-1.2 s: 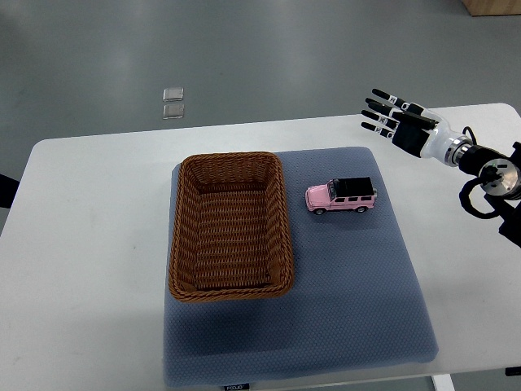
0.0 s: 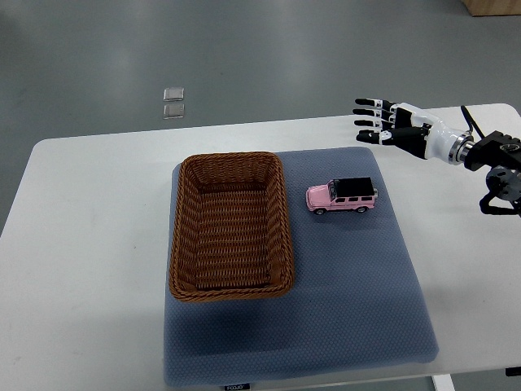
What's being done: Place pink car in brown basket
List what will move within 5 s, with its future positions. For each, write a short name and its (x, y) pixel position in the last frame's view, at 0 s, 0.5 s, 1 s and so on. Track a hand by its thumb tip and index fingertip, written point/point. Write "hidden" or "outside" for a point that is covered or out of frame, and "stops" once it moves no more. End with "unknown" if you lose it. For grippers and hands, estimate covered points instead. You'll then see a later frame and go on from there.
pink toy car: (341, 195) (341, 195) (341, 195) (341, 195) (341, 195) (340, 193) (338, 185) (332, 168) (305, 148) (244, 173) (237, 193)
black and white robot hand: (381, 139)/(357, 138) (354, 186)/(346, 154) (356, 211)/(335, 170) (357, 211)/(333, 169) (352, 214)/(329, 175) (347, 209)/(325, 179) (343, 196)/(324, 173) (337, 180)/(318, 155) (312, 160)/(291, 135) (258, 177)/(234, 151) (260, 166)/(248, 137)

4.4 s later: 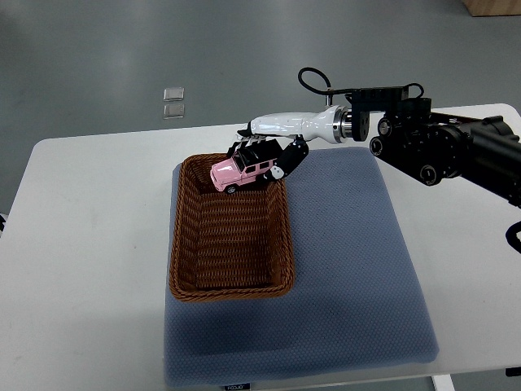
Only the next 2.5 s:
pink toy car: (246, 168) (238, 188) (231, 209) (225, 225) stops
black and white robot hand: (258, 179)/(230, 155) (260, 168)/(244, 140) (261, 158)/(258, 126) (269, 149)/(275, 116) (305, 149)/(300, 127) (340, 150)/(325, 137)

